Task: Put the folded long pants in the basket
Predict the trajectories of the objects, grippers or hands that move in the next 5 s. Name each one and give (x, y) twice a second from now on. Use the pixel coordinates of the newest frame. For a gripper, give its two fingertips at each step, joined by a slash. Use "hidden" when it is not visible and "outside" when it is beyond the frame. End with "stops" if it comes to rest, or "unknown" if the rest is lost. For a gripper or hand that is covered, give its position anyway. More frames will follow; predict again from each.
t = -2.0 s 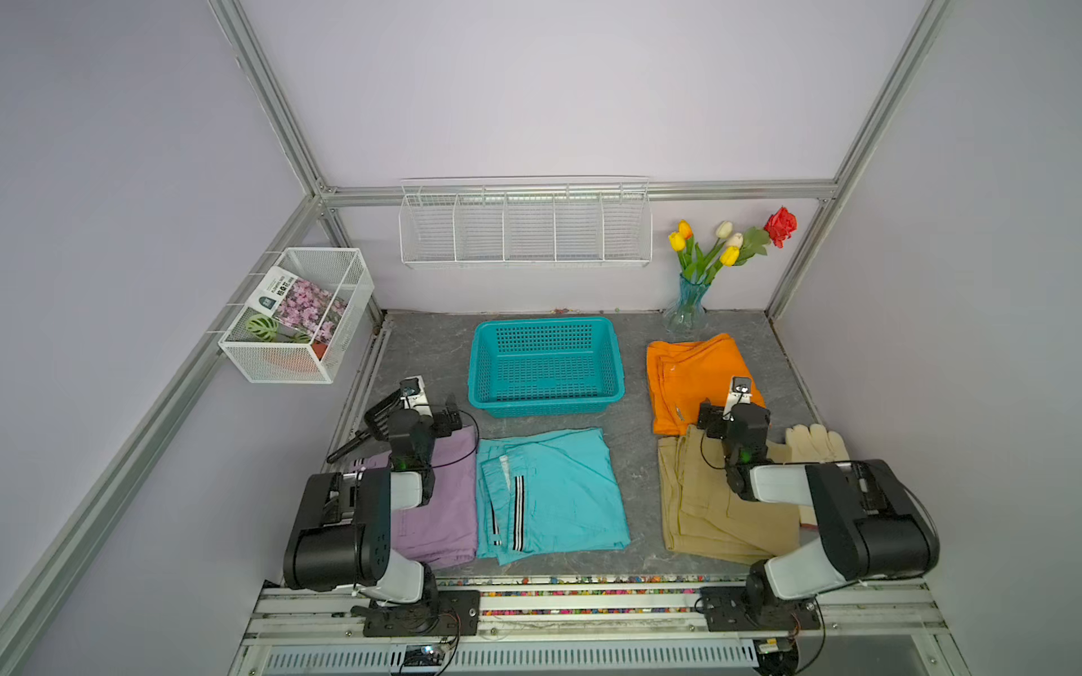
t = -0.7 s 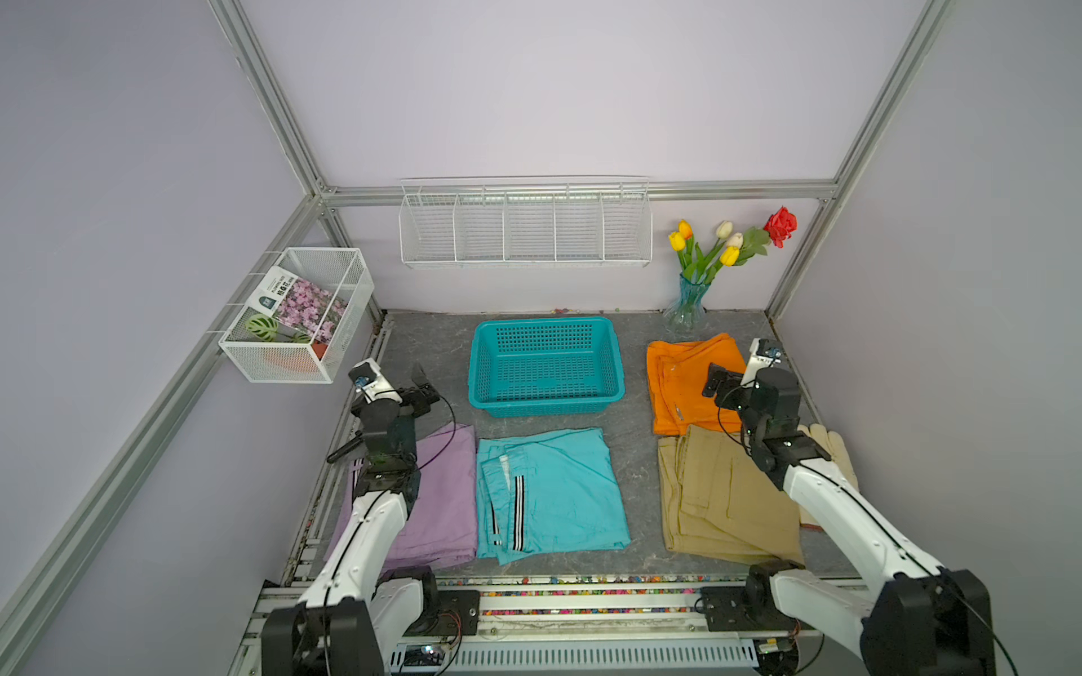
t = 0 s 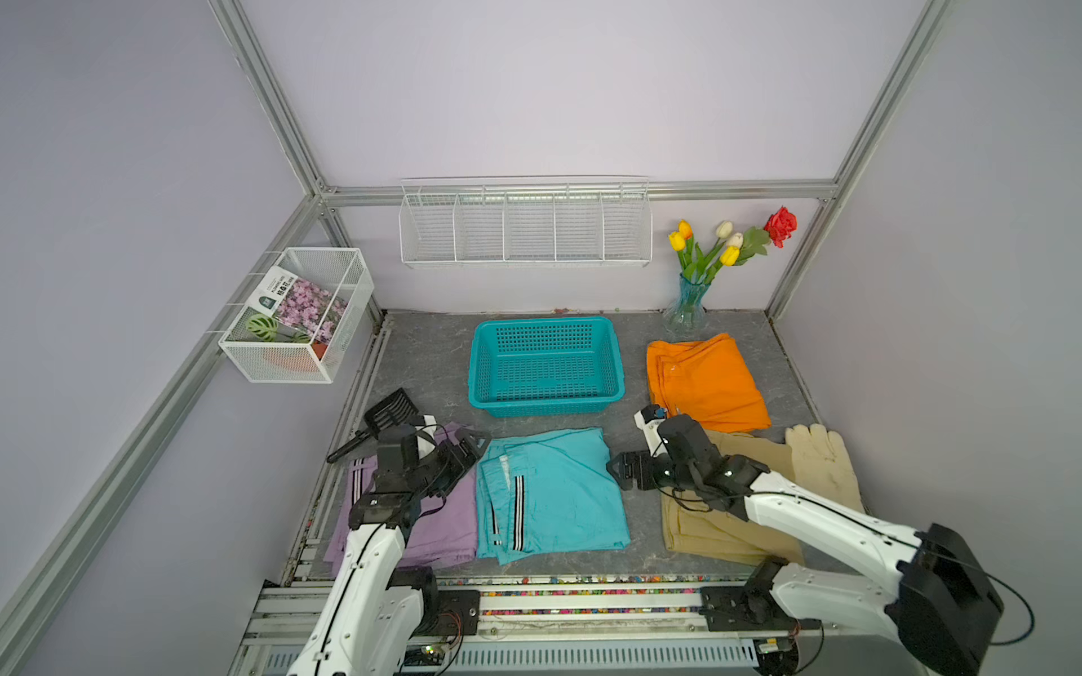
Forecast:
turquoise folded pants: (549, 493) (549, 493) (555, 492) (579, 483) (583, 482) (585, 482) (588, 482) (573, 485) (566, 411) (544, 348) (543, 351)
robot's left gripper: (467, 463)/(489, 436) (468, 465)/(490, 441) (471, 463)/(490, 440) (488, 478)/(511, 453) (512, 459)/(536, 439) (522, 462)/(538, 452) (529, 472)/(535, 469) (523, 464)/(526, 463) (509, 393)/(513, 392) (493, 333)/(497, 331) (498, 341)/(501, 339)
robot's right gripper: (604, 468)/(638, 464) (585, 472)/(615, 470) (597, 469)/(600, 468) (630, 465)/(632, 465) (629, 467)/(631, 467) (627, 465)/(629, 465) (625, 464)/(628, 464) (616, 469)/(618, 468) (615, 397)/(618, 397) (586, 329)/(588, 329) (584, 334)/(586, 334)

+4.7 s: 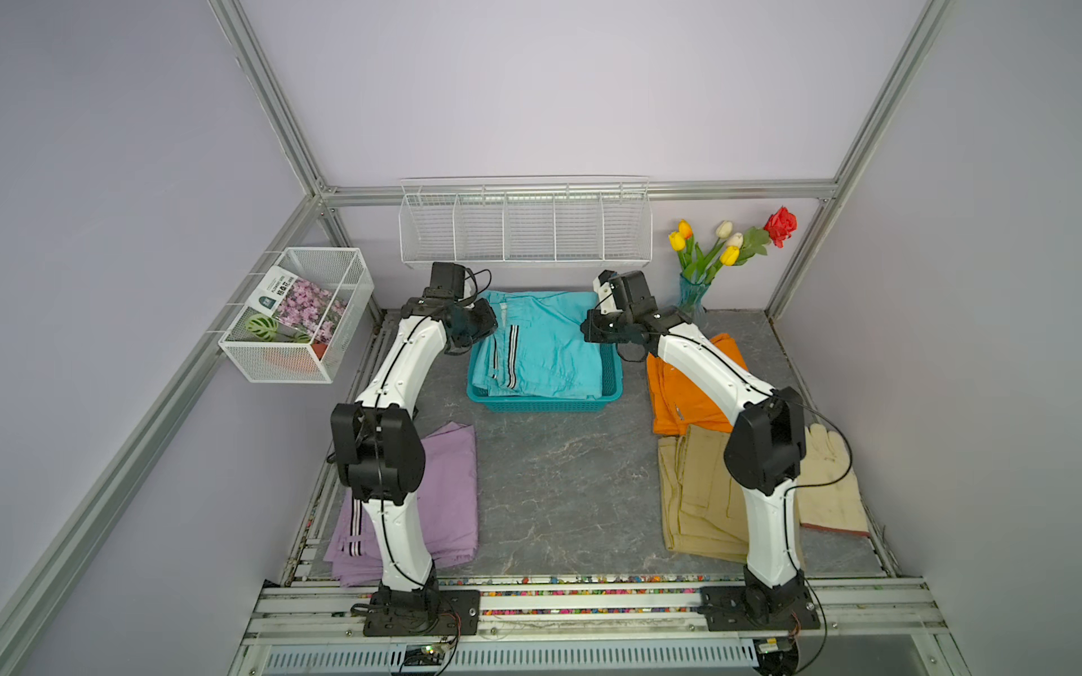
turquoise folded pants: (541, 345) (544, 356) (546, 367) stops
purple folded pants: (409, 505) (409, 505) (409, 505) (409, 505) (409, 505) (409, 505) (409, 505) (409, 505) (456, 505) (501, 503) (539, 490)
robot's left gripper: (492, 328)/(495, 326) (499, 355)/(502, 353) (503, 370)/(506, 368) (500, 373)/(507, 368) (486, 363)/(509, 347) (431, 391)/(459, 374) (418, 465)/(445, 443) (417, 485)/(444, 463) (421, 491)/(454, 465) (445, 489)/(476, 465) (463, 492)/(492, 464)
robot's right gripper: (581, 325)/(584, 326) (585, 345)/(588, 346) (590, 365)/(592, 365) (586, 361)/(594, 362) (583, 348)/(610, 349) (535, 408)/(570, 392) (455, 522)/(492, 499) (441, 514)/(476, 499) (480, 501)/(483, 500) (567, 506)/(569, 505) (617, 496)/(619, 496)

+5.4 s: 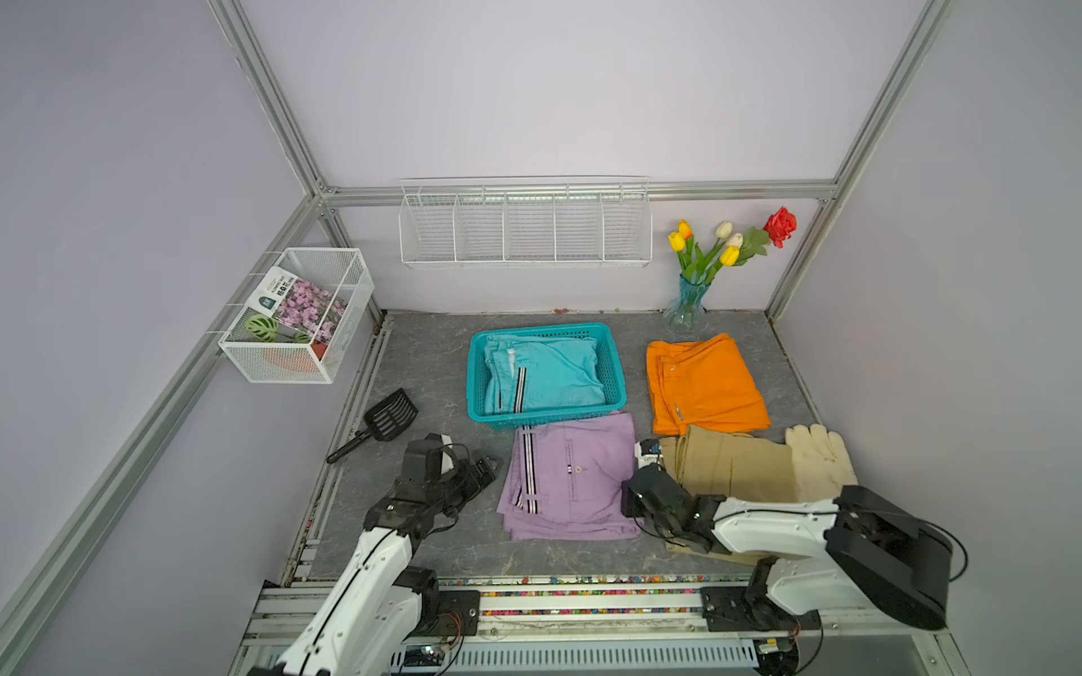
purple folded pants: (570, 480) (553, 461) (556, 466) (558, 466) (568, 478) (560, 407) (542, 355) (534, 347) stops
robot's left gripper: (474, 488)/(502, 461) (479, 493)/(507, 467) (487, 469)/(514, 448) (512, 460)/(515, 458) (525, 456)/(528, 454) (509, 390)/(512, 389) (498, 333)/(501, 331) (495, 341)/(497, 339) (492, 339)/(494, 337) (489, 357)/(494, 352) (478, 350)/(496, 333)
robot's right gripper: (620, 486)/(622, 486) (598, 472)/(600, 472) (605, 477)/(607, 477) (603, 477)/(605, 476) (612, 484)/(614, 484) (610, 416)/(612, 415) (584, 344)/(586, 344) (577, 344)/(579, 344) (578, 353)/(580, 353) (576, 358)/(579, 359) (583, 341)/(604, 341)

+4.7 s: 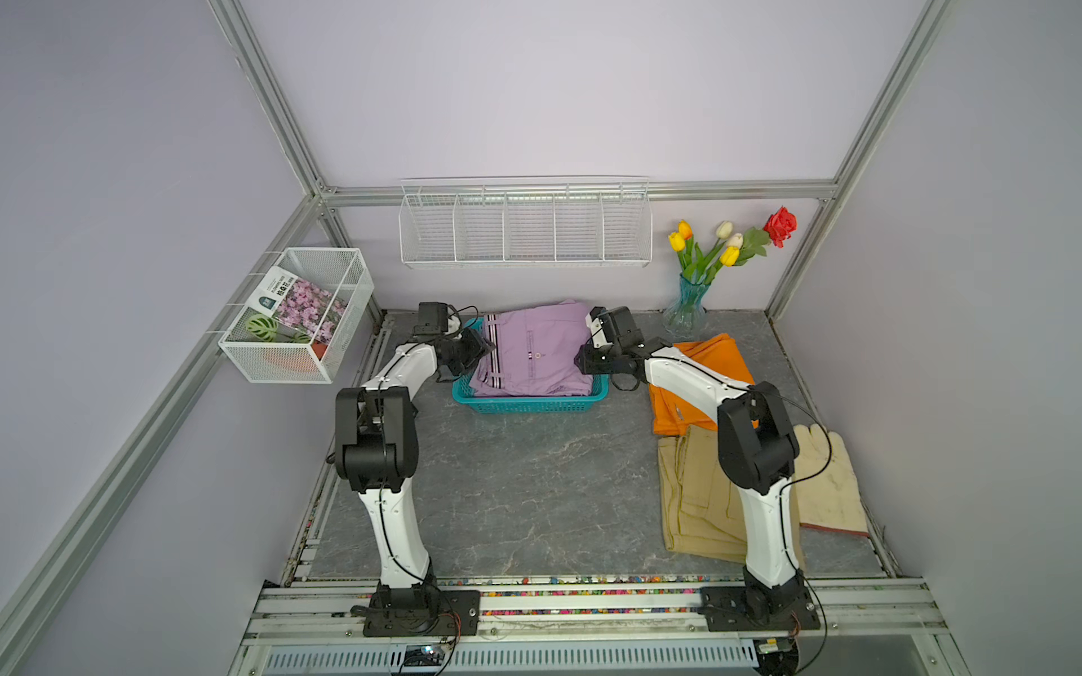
khaki folded pants: (729, 497) (729, 497) (729, 497) (729, 497) (733, 499) (681, 503) (609, 495) (584, 488) (583, 488) (570, 465) (551, 410)
robot's left gripper: (483, 358)/(495, 346) (490, 353)/(516, 334) (597, 463)/(633, 461) (653, 476)/(690, 474) (684, 480)/(690, 480) (636, 489)/(641, 489) (550, 479)/(555, 479) (528, 481)/(533, 480) (527, 480)/(532, 479) (532, 448)/(537, 447) (498, 392)/(503, 390)
robot's right gripper: (574, 358)/(586, 358) (603, 349)/(627, 348) (704, 432)/(739, 438) (718, 450)/(756, 457) (718, 450)/(756, 457) (699, 455)/(739, 461) (666, 470)/(701, 476) (630, 472)/(662, 478) (615, 460)/(620, 461) (597, 452)/(600, 451) (596, 391)/(598, 391)

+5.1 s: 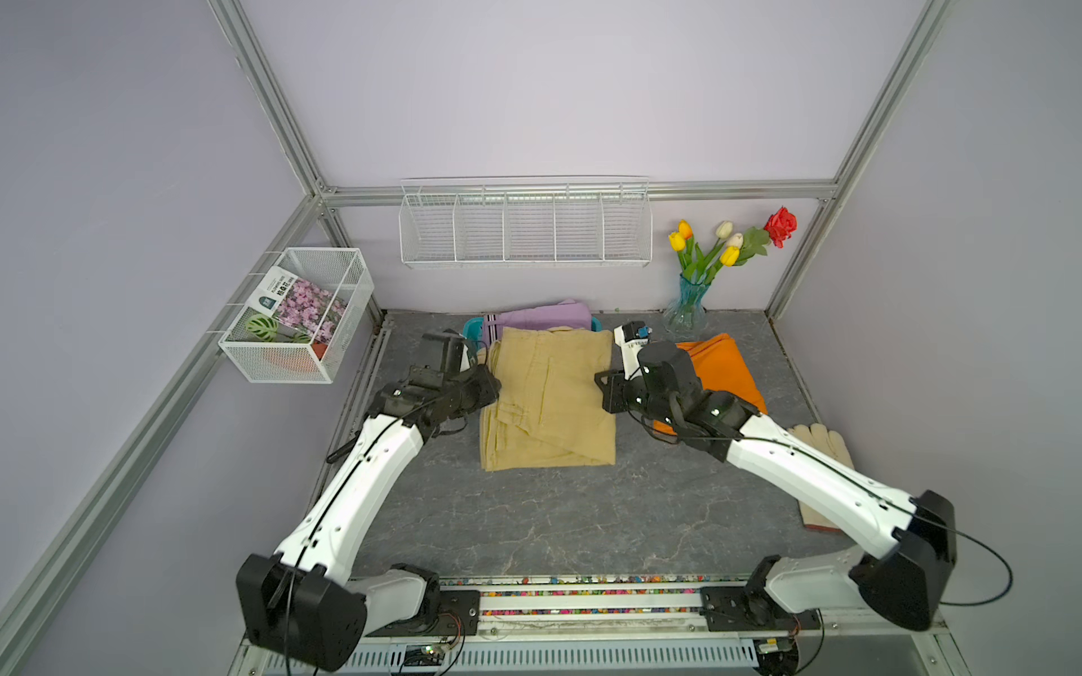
khaki folded pants: (548, 399) (541, 340) (540, 343) (536, 341) (532, 347) stops
orange folded pants: (703, 387) (703, 387) (703, 387) (703, 387) (703, 387) (703, 387) (703, 387) (703, 387) (703, 387) (703, 387) (695, 412)
robot's left gripper: (491, 387)/(496, 384) (493, 326)/(497, 323) (497, 338)/(501, 335) (488, 325)/(491, 322) (487, 357)/(490, 353) (480, 361)/(489, 352) (507, 352)/(537, 337) (620, 407)/(653, 400) (639, 395)/(671, 386) (647, 397)/(674, 388) (669, 402)/(671, 401)
robot's right gripper: (594, 379)/(597, 379) (584, 322)/(586, 322) (579, 332)/(581, 332) (578, 320)/(580, 320) (573, 347)/(575, 347) (573, 344)/(584, 345) (613, 343)/(639, 345) (717, 398)/(759, 408) (712, 406)/(756, 416) stops

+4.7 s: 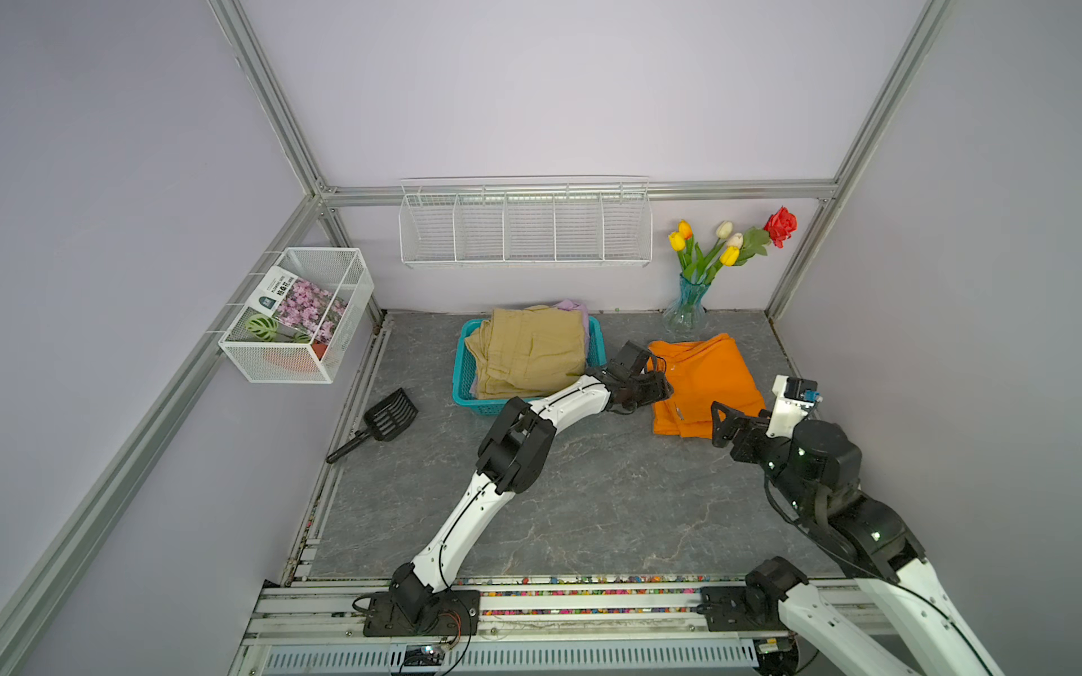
orange folded pants: (703, 387) (690, 429) (668, 464) (610, 467) (597, 468) (596, 467) (586, 441) (563, 384) (540, 354) stops
robot's left gripper: (653, 400)/(676, 392) (661, 414)/(664, 413) (613, 481)/(616, 480) (549, 476)/(552, 475) (543, 476)/(547, 475) (542, 476)/(545, 476) (544, 451)/(547, 451) (505, 378)/(508, 376) (481, 334)/(483, 331) (487, 347)/(490, 345) (489, 355)/(491, 352)
robot's right gripper: (713, 408)/(756, 418) (709, 411)/(752, 420) (697, 414)/(739, 426) (672, 456)/(709, 466) (636, 460)/(665, 468) (630, 458)/(632, 459) (630, 446)/(633, 446) (604, 378)/(607, 378) (566, 321)/(569, 322) (575, 337)/(578, 338) (576, 346)/(579, 347)

